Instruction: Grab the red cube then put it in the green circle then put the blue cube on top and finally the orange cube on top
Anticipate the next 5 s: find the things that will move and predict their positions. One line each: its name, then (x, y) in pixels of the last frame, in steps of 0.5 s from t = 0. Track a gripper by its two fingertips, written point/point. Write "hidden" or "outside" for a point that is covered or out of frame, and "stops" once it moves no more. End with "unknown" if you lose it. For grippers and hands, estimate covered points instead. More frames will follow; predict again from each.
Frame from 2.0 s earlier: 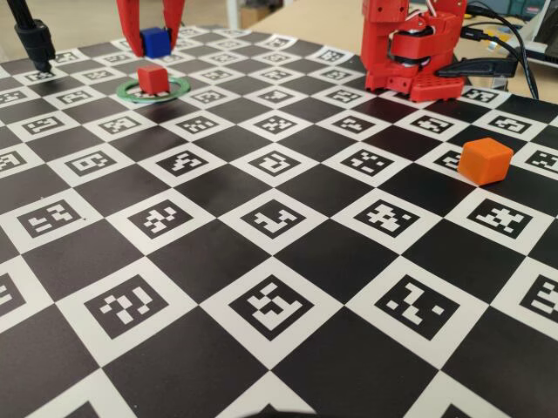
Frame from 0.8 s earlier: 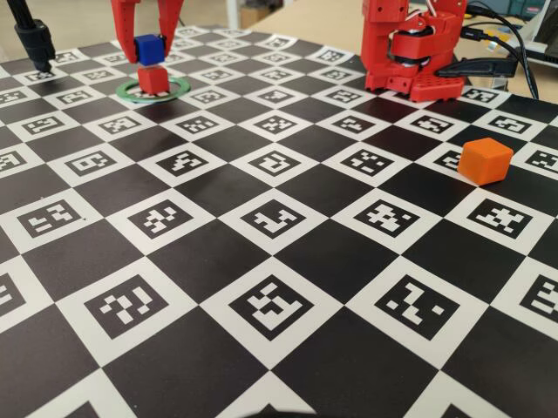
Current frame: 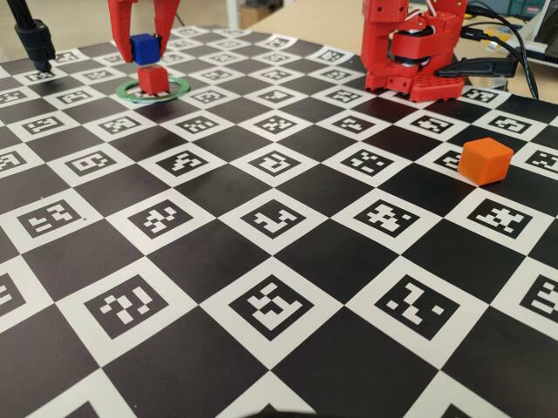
red robot gripper: (129, 62)/(160, 56) (135, 66)/(166, 57) (136, 67)/(166, 58) (137, 69)/(167, 59) (114, 68)/(165, 59) (98, 58)/(163, 52) (96, 30)/(162, 30) outside outside outside outside

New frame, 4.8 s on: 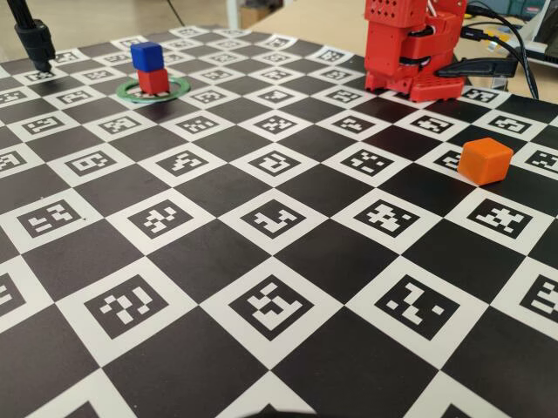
red robot gripper: outside outside (495, 19)/(521, 14) (497, 38)/(526, 42) (476, 72)/(518, 69) (475, 127)/(515, 110) (479, 150)/(515, 128) (483, 161)/(514, 139) (486, 159)/(514, 141) (478, 171)/(509, 151) (471, 179)/(506, 158)

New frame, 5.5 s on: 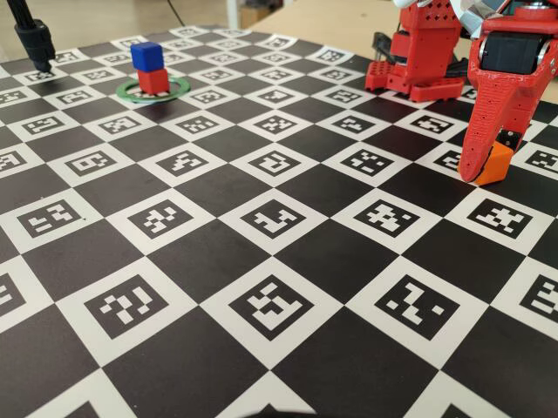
orange cube: (486, 161) (486, 161) (486, 161) (486, 161) (486, 161) (486, 161) (487, 162) (474, 155) (461, 149) (400, 80) (310, 1)
red robot gripper: (466, 181)/(504, 160) (469, 177)/(505, 155) (466, 177)/(508, 156) (456, 180)/(506, 160) (447, 177)/(504, 159) (455, 178)/(506, 160) (467, 179)/(503, 159) (454, 173)/(491, 153) (441, 166)/(480, 147) (376, 98)/(420, 80) (288, 12)/(329, 4)

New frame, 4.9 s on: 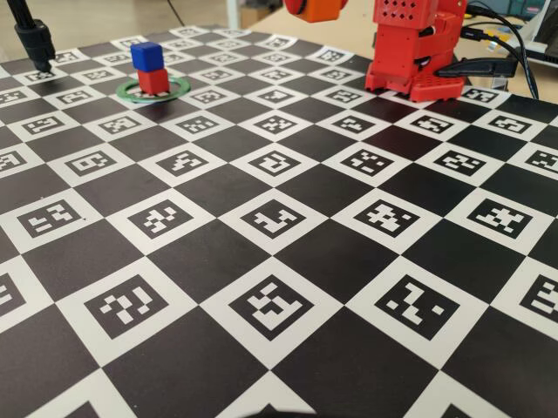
orange cube: (317, 2) (282, 0) hidden hidden (180, 0) (152, 5) (148, 7) (150, 14) (147, 15) (147, 18) (147, 22)
red robot gripper: (295, 13)/(337, 4) (263, 10)/(297, 2) outside outside (165, 4)/(194, 0) (133, 14)/(167, 10) (128, 16)/(162, 12) (133, 24)/(165, 19) (129, 24)/(162, 20) (129, 29)/(162, 24) (129, 33)/(162, 28)

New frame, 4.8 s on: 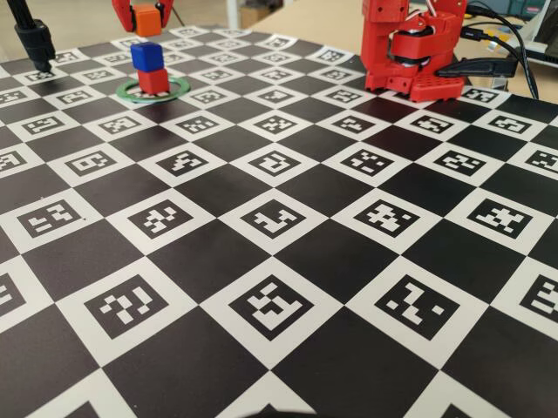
orange cube: (146, 20) (147, 25) (145, 24) (144, 23) (143, 21) (143, 21) (143, 21) (144, 24) (146, 30) stops
red robot gripper: (129, 31)/(162, 27) (129, 36)/(163, 31) (127, 35)/(161, 30) (126, 34)/(160, 29) (126, 33)/(159, 27) (126, 33)/(159, 27) (126, 33)/(159, 27) (127, 37)/(160, 29) (130, 42)/(162, 33) (130, 42)/(163, 33) (114, 39)/(164, 33)

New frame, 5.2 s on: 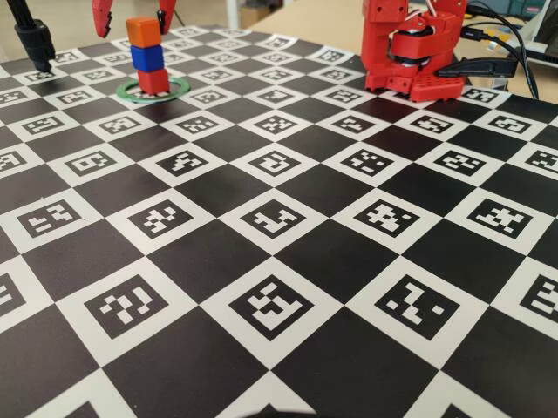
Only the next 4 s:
red robot gripper: (103, 37)/(164, 33) (99, 35)/(164, 33) outside outside outside (303, 14)/(302, 9) (310, 36)/(307, 35) (327, 70)/(321, 72) (333, 90)/(327, 91)

